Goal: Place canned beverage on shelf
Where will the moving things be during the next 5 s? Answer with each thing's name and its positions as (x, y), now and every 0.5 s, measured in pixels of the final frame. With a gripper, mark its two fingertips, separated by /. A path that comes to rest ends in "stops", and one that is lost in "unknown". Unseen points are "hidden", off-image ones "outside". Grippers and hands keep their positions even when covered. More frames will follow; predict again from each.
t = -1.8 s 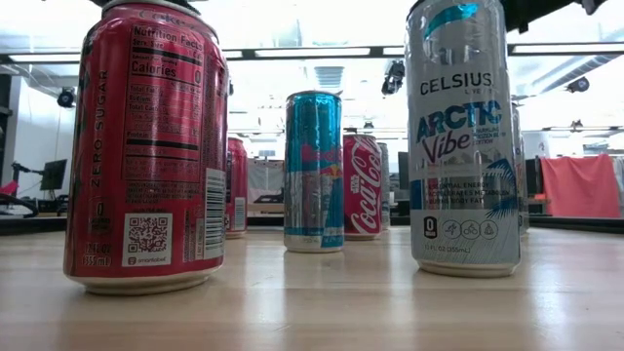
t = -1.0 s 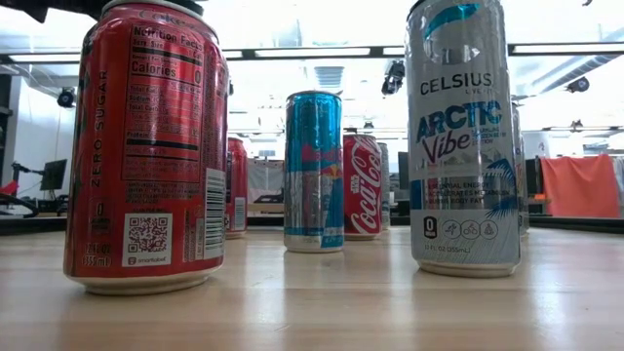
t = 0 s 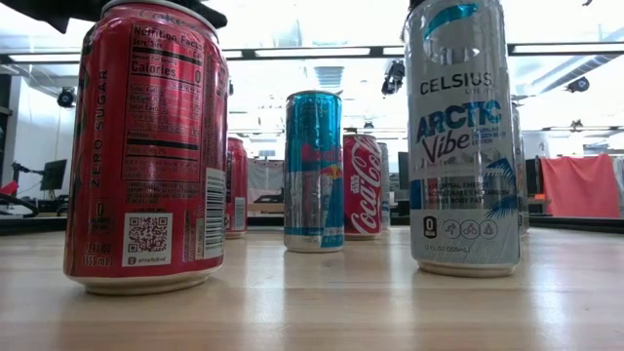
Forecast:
robot's left gripper: (228, 16)/(228, 16) (230, 20)/(230, 20) (231, 24)/(231, 24) (230, 27)/(230, 27) (183, 24)/(183, 24) (192, 27)/(192, 27) (195, 29)/(195, 29) (197, 31)/(197, 31) (203, 39)/(203, 39) stops
robot's right gripper: (397, 41)/(398, 41) (385, 33)/(385, 34) (479, 87)/(479, 87) (474, 88)/(474, 88) (439, 88)/(440, 88) (389, 72)/(390, 73) (379, 127)/(383, 120) (373, 126)/(367, 127) (356, 122)/(349, 122) (351, 130)/(353, 135) (357, 139)/(358, 145)

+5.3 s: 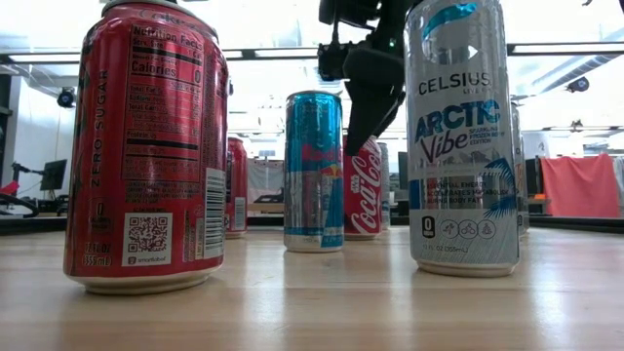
red Coca-Cola can: (361, 186) (361, 181) (333, 113) (288, 62) (283, 64) (276, 59) (265, 51) (252, 43) (239, 35) (217, 30) (218, 35)
robot's left gripper: (204, 38)/(204, 38) (205, 36)/(205, 36) (224, 21)/(224, 21) (243, 10)/(244, 5) (250, 49)/(260, 52) (258, 52)/(276, 58) (264, 66)/(280, 75) (263, 65)/(279, 71) (236, 42)/(245, 31) (219, 44)/(228, 30) (221, 48)/(230, 35)
robot's right gripper: (349, 156)/(352, 160) (344, 161)/(348, 164) (333, 85)/(341, 92) (280, 28)/(293, 41) (278, 36)/(297, 46) (272, 27)/(294, 44) (268, 32)/(291, 50) (267, 17)/(295, 42) outside/(295, 10) outside/(245, 12) outside/(226, 21)

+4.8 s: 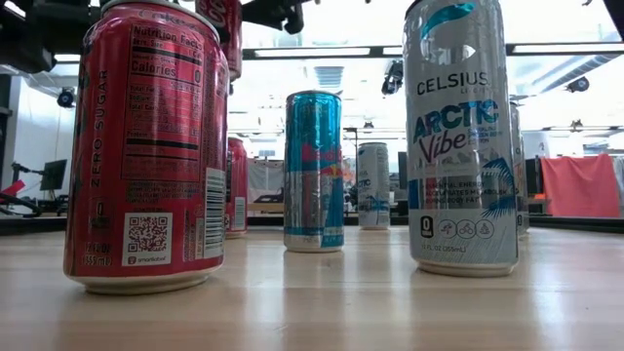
red Coca-Cola can: (218, 33) (218, 37) (215, 83) (211, 129) (211, 161) (216, 174) (220, 181) stops
robot's left gripper: (221, 47)/(230, 34) (219, 50)/(231, 34) (191, 30)/(210, 21) (154, 13)/(176, 2) (155, 19)/(177, 10) (154, 21)/(177, 14) (155, 21)/(177, 14) (154, 21)/(177, 14) (157, 20)/(178, 10) (162, 23)/(183, 15) (165, 34)/(186, 25)
robot's right gripper: outside/(228, 13) (203, 6)/(226, 23) (223, 24)/(244, 39) (198, 73)/(222, 85) (199, 124)/(226, 130) (209, 136)/(237, 140) (211, 142)/(241, 146) (210, 144)/(240, 148) (207, 144)/(237, 148) (206, 143)/(240, 148) (206, 138)/(240, 141)

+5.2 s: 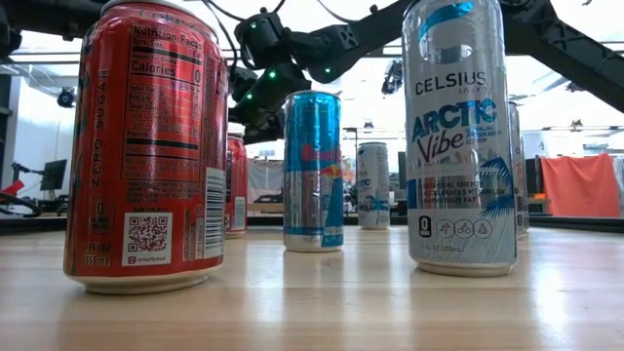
robot's left gripper: (166, 37)/(186, 24) (173, 17)/outside (179, 3)/outside (169, 14)/outside (153, 15)/(154, 11) (156, 29)/(156, 29) (159, 30)/(159, 30) (181, 26)/(181, 26) (238, 23)/(238, 23) (245, 83)/(245, 83) (238, 117)/(238, 117)
robot's right gripper: (207, 136)/(240, 140) (207, 126)/(240, 128) (202, 63)/(234, 67) (221, 55)/(240, 56) (215, 94)/(215, 94) (226, 138)/(226, 138) (228, 134)/(228, 134) (244, 72)/(244, 72) (289, 51)/(289, 51) (317, 45)/(317, 45) (318, 50)/(318, 50)

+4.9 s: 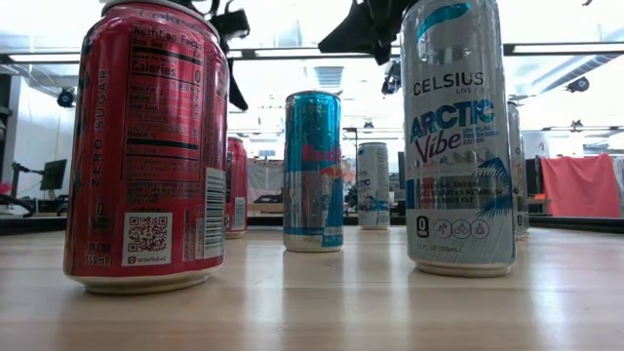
red Coca-Cola can: (211, 185) (211, 185) (211, 185) (211, 185) (215, 185) (220, 185) (225, 184) stops
robot's left gripper: (245, 108)/(245, 108) (225, 140)/(225, 140) (224, 153)/(224, 153) (232, 116)/(232, 116) (234, 134)/(234, 134) (239, 135)/(239, 135) (233, 127)/(233, 127) (231, 124)/(231, 124) (222, 127)/(222, 127) (222, 134)/(222, 134) (220, 134)/(220, 134)
robot's right gripper: (318, 49)/(318, 49) (318, 51)/(318, 51) (319, 54)/(319, 54) (317, 55)/(317, 55) (316, 54)/(316, 54) (316, 55)/(316, 55) (316, 54)/(316, 54) (308, 32)/(308, 32) (260, 56)/(260, 56) (240, 104)/(240, 104) (238, 120)/(238, 120)

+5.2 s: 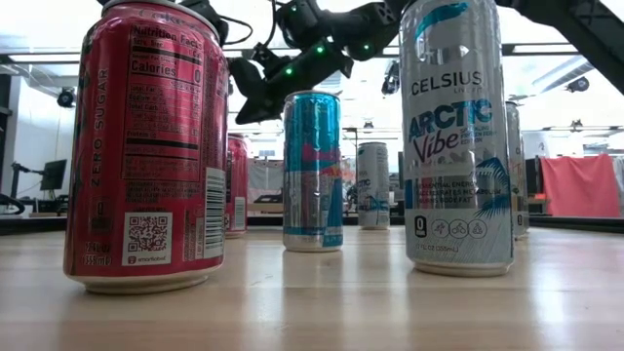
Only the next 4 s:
robot's left gripper: (219, 133)/(219, 133) (221, 130)/(221, 130) (218, 100)/(218, 100) (213, 21)/(213, 21) outside outside outside stops
robot's right gripper: (238, 120)/(238, 120) (239, 124)/(239, 124) (249, 106)/(249, 106) (254, 49)/(254, 49) (289, 31)/(289, 31) (308, 25)/(308, 41) (313, 51)/(312, 78) (316, 105)/(317, 121) (309, 136)/(313, 144)

